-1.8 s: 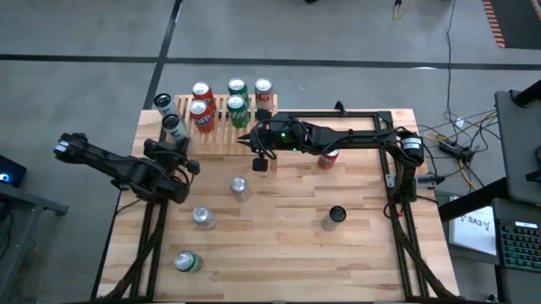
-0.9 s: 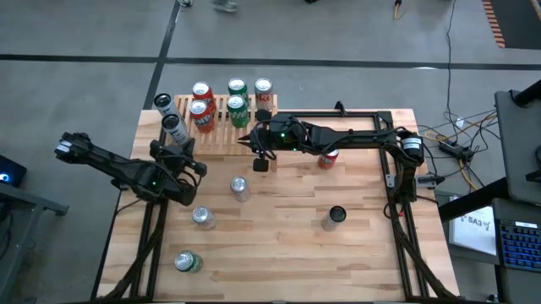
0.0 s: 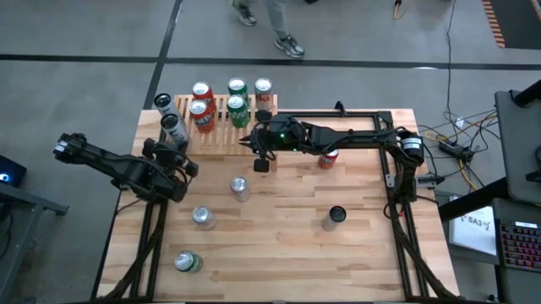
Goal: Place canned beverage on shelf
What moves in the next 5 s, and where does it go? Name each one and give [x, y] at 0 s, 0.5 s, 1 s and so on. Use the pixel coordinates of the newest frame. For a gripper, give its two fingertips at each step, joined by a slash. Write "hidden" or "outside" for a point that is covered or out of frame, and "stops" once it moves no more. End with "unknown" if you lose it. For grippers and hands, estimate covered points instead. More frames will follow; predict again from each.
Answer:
robot's left gripper: [187, 142]/[187, 142] [197, 142]/[197, 142] [180, 120]/[180, 120] [171, 116]/[171, 116] [174, 120]/[174, 120] [175, 124]/[175, 124] [175, 124]/[175, 124] [174, 123]/[174, 123] [171, 117]/[171, 117] [171, 121]/[171, 121] [165, 124]/[165, 124]
robot's right gripper: [240, 142]/[240, 141] [247, 139]/[247, 138] [260, 140]/[260, 138] [273, 143]/[273, 142] [277, 146]/[277, 145] stops

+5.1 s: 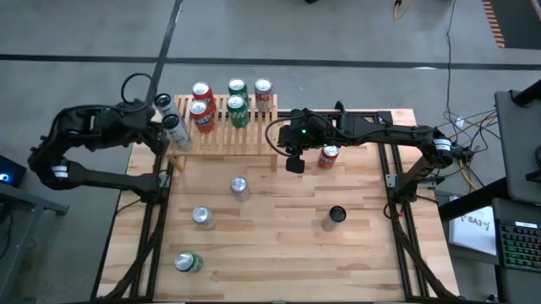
robot's left gripper: [165, 125]/[165, 125] [166, 127]/[166, 127] [167, 125]/[167, 125] [186, 124]/[186, 124] [180, 125]/[180, 125] [178, 128]/[178, 128] [183, 125]/[183, 125] stops

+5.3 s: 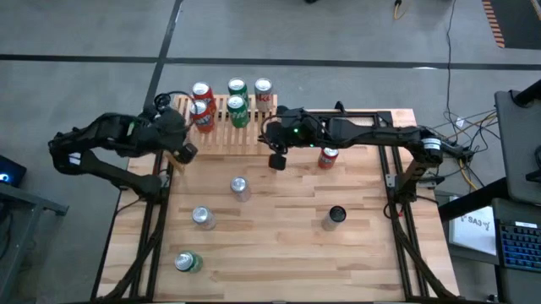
robot's left gripper: [188, 128]/[188, 128] [193, 138]/[193, 138] [194, 144]/[195, 144] [187, 144]/[187, 144] [183, 149]/[183, 149] [193, 147]/[193, 147] [192, 142]/[192, 142] [189, 136]/[189, 136] [187, 133]/[187, 133] stops
robot's right gripper: [258, 140]/[259, 139] [243, 134]/[243, 132] [234, 132]/[234, 131] [227, 135]/[227, 134] stops

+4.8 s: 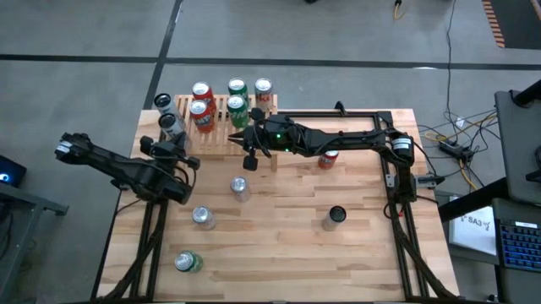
robot's left gripper: [185, 132]/[185, 132] [184, 133]/[184, 133] [186, 135]/[186, 135] [188, 136]/[188, 136] [190, 135]/[190, 135] [178, 121]/[178, 121] [168, 117]/[168, 117] [166, 125]/[166, 125] [179, 129]/[179, 129] [196, 129]/[196, 129] [188, 117]/[188, 117]
robot's right gripper: [229, 138]/[229, 137] [229, 138]/[229, 137] [229, 138]/[229, 137] [228, 137]/[228, 136] [225, 137]/[225, 136] [222, 136]/[222, 135] [216, 135]/[216, 134] [225, 138]/[226, 137] [237, 141]/[237, 140] [250, 140]/[250, 139] [268, 138]/[268, 137]

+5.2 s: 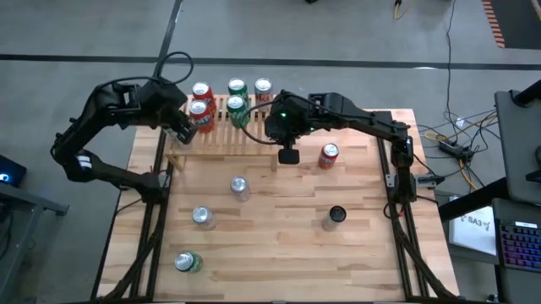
robot's left gripper: [188, 118]/[188, 118] [179, 140]/[179, 140] [167, 127]/[167, 127] [175, 121]/[175, 121] [173, 129]/[173, 129] [167, 127]/[167, 127] [164, 122]/[164, 122] [164, 122]/[164, 122] [164, 123]/[164, 123] [162, 123]/[162, 123] [172, 118]/[172, 118]

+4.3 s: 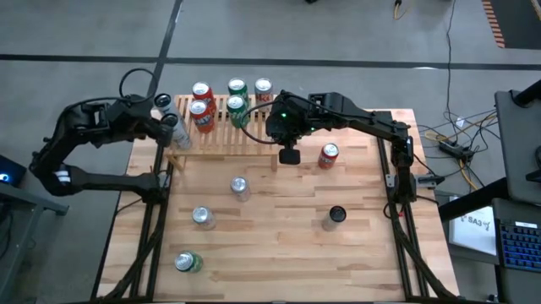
robot's left gripper: [164, 123]/[164, 123] [164, 121]/[164, 121] [181, 121]/[181, 121] [183, 125]/[183, 125] [179, 126]/[179, 126] [180, 128]/[180, 128] [185, 128]/[185, 128] [185, 130]/[185, 130] [183, 129]/[183, 129] [186, 132]/[186, 132] [188, 131]/[188, 131]

